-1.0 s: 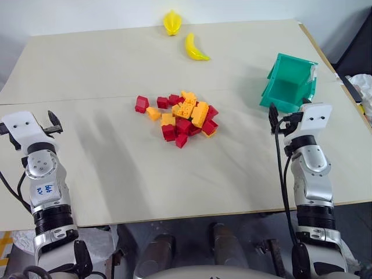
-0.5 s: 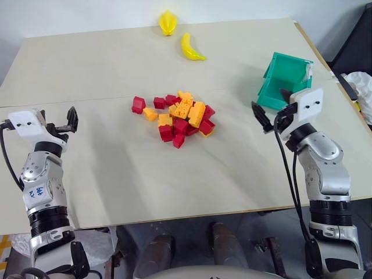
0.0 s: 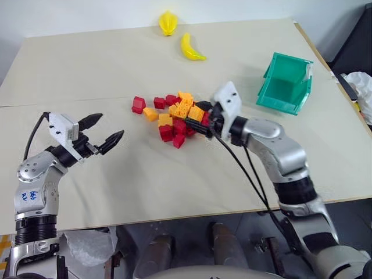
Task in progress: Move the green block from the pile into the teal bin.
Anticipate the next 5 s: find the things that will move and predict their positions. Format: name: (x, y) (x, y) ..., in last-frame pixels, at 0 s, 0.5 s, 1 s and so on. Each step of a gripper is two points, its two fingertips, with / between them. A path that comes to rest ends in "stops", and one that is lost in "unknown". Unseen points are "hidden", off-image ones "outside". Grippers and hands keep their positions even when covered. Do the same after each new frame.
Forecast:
green block: hidden hidden hidden hidden (208, 105) (212, 105) (214, 105) (206, 105) (204, 106) (261, 67) (268, 72)
long yellow block: (196, 114) (193, 112) (198, 128) (204, 129) (204, 128) (208, 128) (210, 128) (203, 128) (201, 127) (207, 128) (206, 128)
red sloped block: (207, 127) hidden hidden (221, 139) (223, 140) (227, 140) (229, 140) (222, 139) (220, 138) (226, 139) (225, 139)
red rectangular block: (207, 114) (203, 111) hidden hidden (228, 117) (233, 117) (234, 117) (227, 117) (225, 116) (231, 116) (231, 116)
yellow rounded block: (183, 109) hidden (167, 109) (209, 103) (244, 108) (247, 107) (248, 106) hidden hidden (245, 106) (245, 105)
red square block: (191, 105) (187, 105) hidden hidden (194, 99) (199, 99) (201, 99) (193, 99) (191, 99) (197, 99) (196, 99)
left gripper: (124, 130)/(103, 114) (134, 158)/(126, 135) (135, 152)/(126, 129) (138, 152)/(128, 129) (141, 153)/(131, 130) (146, 152)/(138, 129) (153, 152)/(146, 128) (155, 155)/(148, 131) (155, 156)/(146, 133) (174, 144)/(167, 117) (180, 136)/(171, 111)
right gripper: (184, 119)/(195, 103) (153, 118)/(157, 108) (156, 109)/(160, 102) (190, 96)/(191, 91) (212, 93)/(214, 90) (267, 139)/(279, 117) (214, 117)/(228, 98) (195, 110)/(208, 96) (199, 108)/(207, 98) (256, 71)/(268, 56) (256, 72)/(275, 53)

